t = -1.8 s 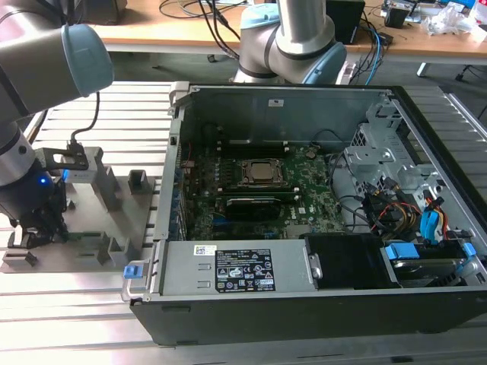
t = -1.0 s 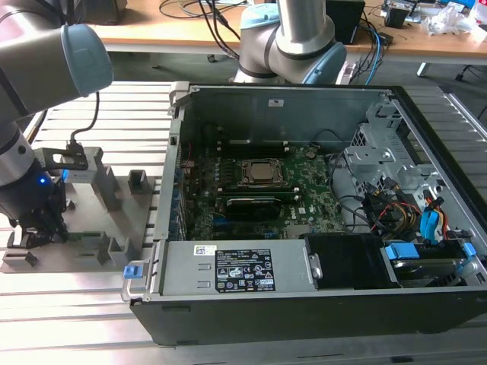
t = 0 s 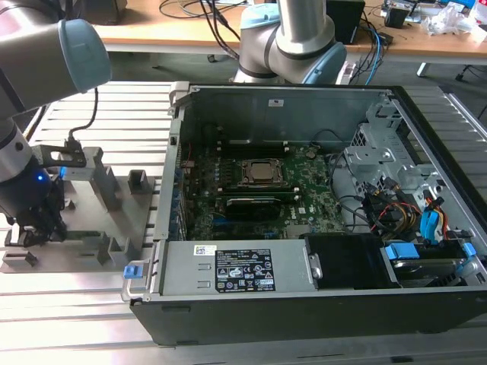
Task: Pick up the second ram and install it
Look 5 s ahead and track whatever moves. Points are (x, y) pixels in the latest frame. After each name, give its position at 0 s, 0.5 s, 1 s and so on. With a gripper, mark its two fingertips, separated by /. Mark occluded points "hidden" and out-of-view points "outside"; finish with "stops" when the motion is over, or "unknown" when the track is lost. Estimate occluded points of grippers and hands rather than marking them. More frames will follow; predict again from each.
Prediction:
green RAM stick: (61, 236) (58, 232) (56, 229) (53, 226) (51, 223) (48, 220) (46, 217) (44, 214) (41, 211) (37, 206) (34, 202)
gripper: (61, 246)/(60, 248) (58, 243)/(58, 245) (57, 241)/(56, 243) (56, 240)/(55, 242) (52, 235)/(51, 238) (49, 231)/(48, 233) (47, 229)/(46, 231) (45, 226)/(44, 229) (43, 224)/(42, 226) (40, 219)/(39, 221) (37, 216)/(36, 218)

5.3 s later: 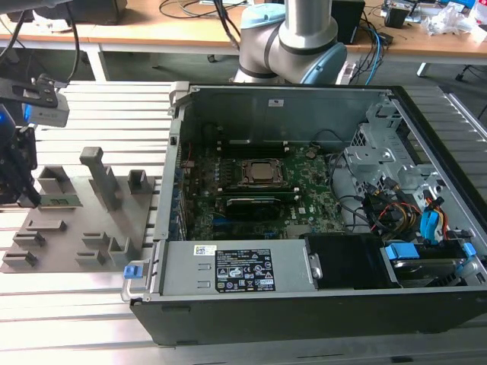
green RAM stick: (32, 200) (29, 196) (25, 192) (21, 187) (17, 182) (12, 176) (8, 169) (5, 160) (1, 151) (3, 149) (6, 148)
gripper: (36, 214)/(35, 216) (33, 210)/(32, 212) (30, 206)/(29, 208) (26, 202)/(25, 204) (23, 197)/(22, 200) (19, 192)/(18, 194) (15, 187)/(14, 189) (8, 177)/(6, 180) (0, 167)/outside (1, 166)/outside (14, 166)/(13, 168)

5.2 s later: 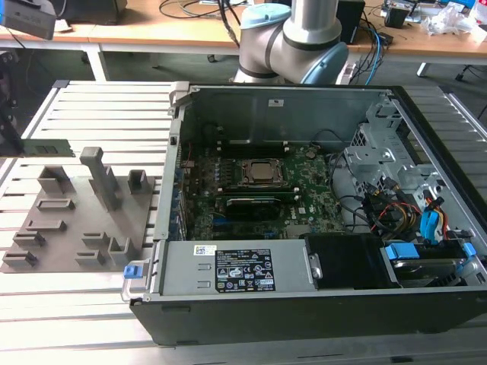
green RAM stick: (8, 148) (16, 149) (24, 149) (32, 149) (40, 149) (48, 150) (57, 150) (68, 150) (79, 151) (90, 151) (101, 151)
gripper: (22, 166)/(21, 168) (36, 166)/(35, 168) (38, 166)/(37, 169) (45, 167)/(44, 169) (53, 166)/(52, 169) (60, 166)/(59, 169) (66, 166)/(65, 169) (80, 167)/(79, 169) (88, 167)/(87, 169) (99, 167)/(98, 169) (109, 167)/(108, 170)

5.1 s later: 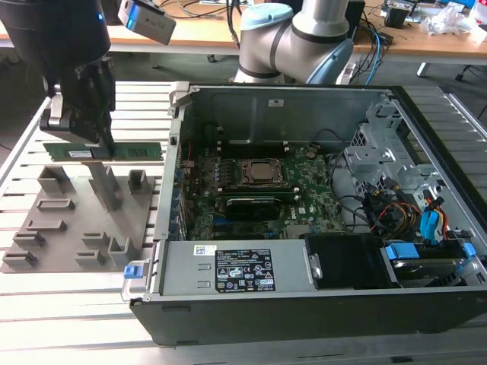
green RAM stick: (103, 151) (115, 152) (128, 152) (140, 152) (154, 152) (175, 150) (188, 147) (200, 144) (211, 143) (222, 143) (233, 143)
gripper: (110, 167)/(110, 170) (122, 167)/(121, 169) (136, 167)/(135, 169) (147, 167)/(146, 169) (156, 167)/(155, 169) (174, 165)/(173, 167) (188, 157)/(187, 159) (202, 157)/(201, 159) (222, 152)/(221, 154) (231, 150)/(231, 152) (238, 150)/(238, 152)

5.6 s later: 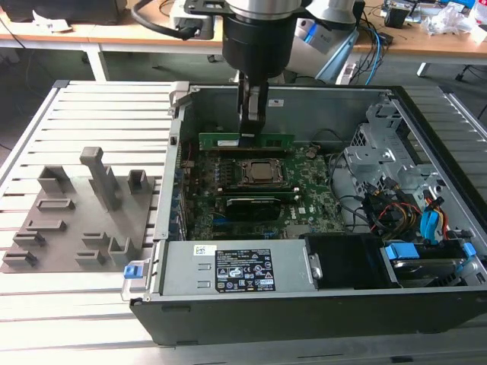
green RAM stick: (247, 142) (251, 147) (256, 152) (261, 154) (263, 155) (264, 155) (264, 156) (263, 160) (262, 164) (262, 168) (261, 172)
gripper: (245, 153)/(245, 154) (249, 159)/(249, 160) (255, 162)/(255, 164) (259, 164)/(259, 166) (260, 165)/(260, 167) (260, 165)/(260, 167) (260, 166)/(260, 167) (260, 169)/(260, 171) (259, 173)/(259, 175) (259, 177)/(259, 179) (258, 180)/(258, 182)

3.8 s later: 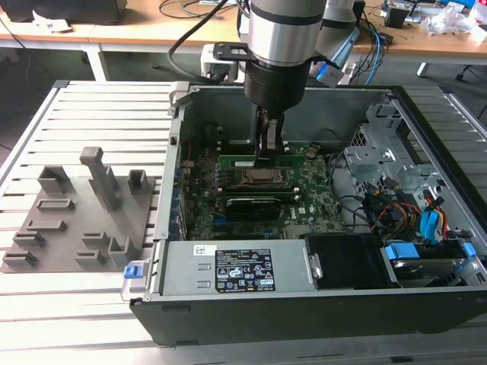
green RAM stick: (263, 162) (262, 166) (261, 170) (261, 174) (260, 178) (259, 182) (259, 186) (258, 190) (257, 196) (258, 196) (258, 189)
gripper: (259, 172)/(259, 174) (259, 176)/(259, 177) (258, 179)/(259, 181) (258, 183)/(258, 185) (258, 187)/(258, 188) (257, 190)/(257, 192) (257, 194)/(257, 196) (256, 199)/(256, 201) (255, 203)/(256, 205) (255, 203)/(255, 204) (256, 193)/(256, 195)

